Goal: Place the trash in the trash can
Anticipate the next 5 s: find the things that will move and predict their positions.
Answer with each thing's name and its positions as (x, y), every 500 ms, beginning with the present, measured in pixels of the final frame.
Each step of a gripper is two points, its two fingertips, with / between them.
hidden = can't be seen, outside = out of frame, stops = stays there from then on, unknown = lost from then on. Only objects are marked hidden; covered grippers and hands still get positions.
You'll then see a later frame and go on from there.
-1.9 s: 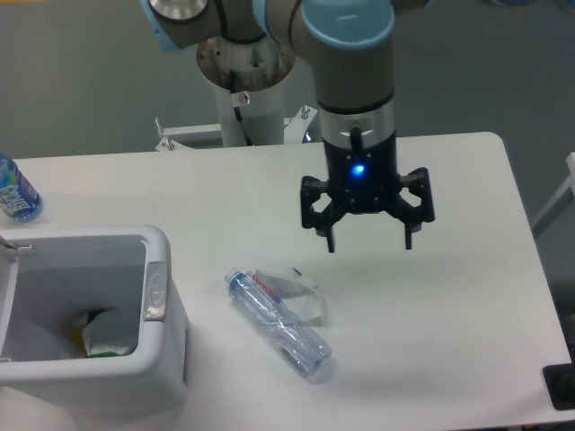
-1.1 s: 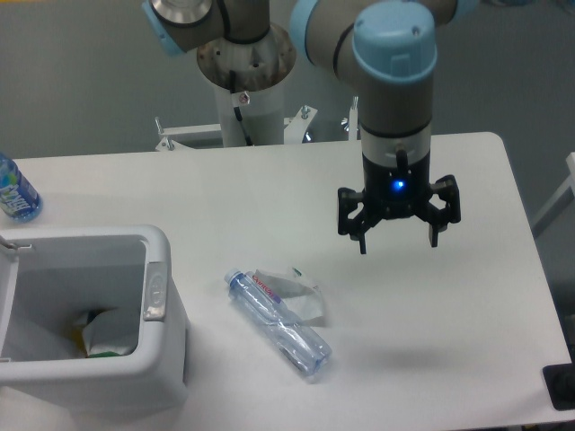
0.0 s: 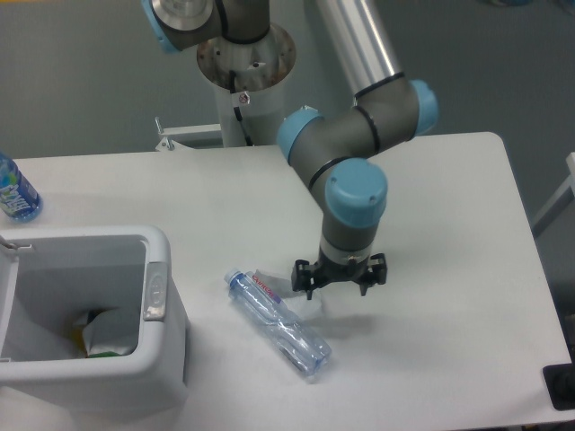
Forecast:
clear plastic bottle: (279, 324) (279, 324) (282, 324) (280, 343) (278, 354) stops
white plastic wrapper: (291, 296) (291, 296) (292, 293) (304, 270) (308, 251) (262, 258) (158, 265) (106, 309) (107, 337) stops
gripper: (361, 291)/(311, 294) (346, 293)/(304, 296) (327, 293)/(323, 294) (338, 288)/(338, 288) (354, 266)/(354, 266) (323, 278)/(323, 278) (214, 291)/(214, 291) (169, 293)/(101, 281) (202, 288)/(124, 277) (349, 300)/(286, 311) (386, 342)/(335, 365)

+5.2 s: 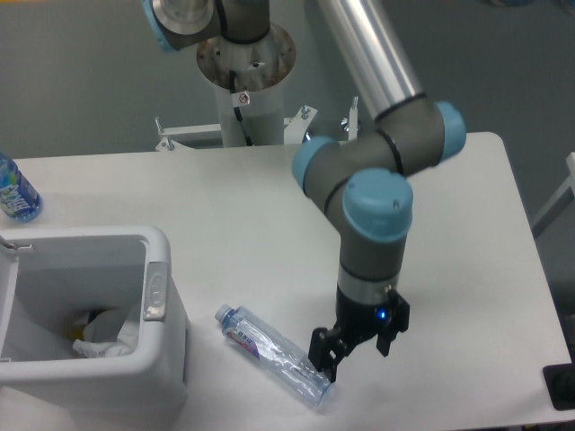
clear plastic bottle: (277, 355) (277, 355) (277, 355) (278, 352) (281, 341) (285, 334) (297, 330) (300, 330) (209, 302) (83, 314) (71, 322)
gripper: (381, 351)/(332, 375) (356, 371)/(310, 393) (343, 377)/(297, 398) (343, 374)/(298, 396) (334, 379)/(304, 394) (333, 376)/(303, 389) (360, 373)/(330, 387) (382, 390)/(339, 398) (262, 343)/(202, 340) (111, 364)/(50, 349) (96, 377)/(35, 360)

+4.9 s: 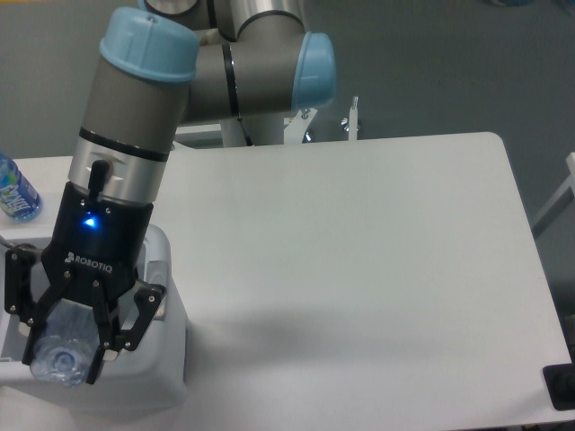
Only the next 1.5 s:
clear plastic bottle: (70, 323) (81, 312) (83, 307) (83, 307)
gripper: (92, 375)/(35, 359) (118, 371)/(27, 345) (369, 342)/(288, 361) (508, 233)/(432, 268)

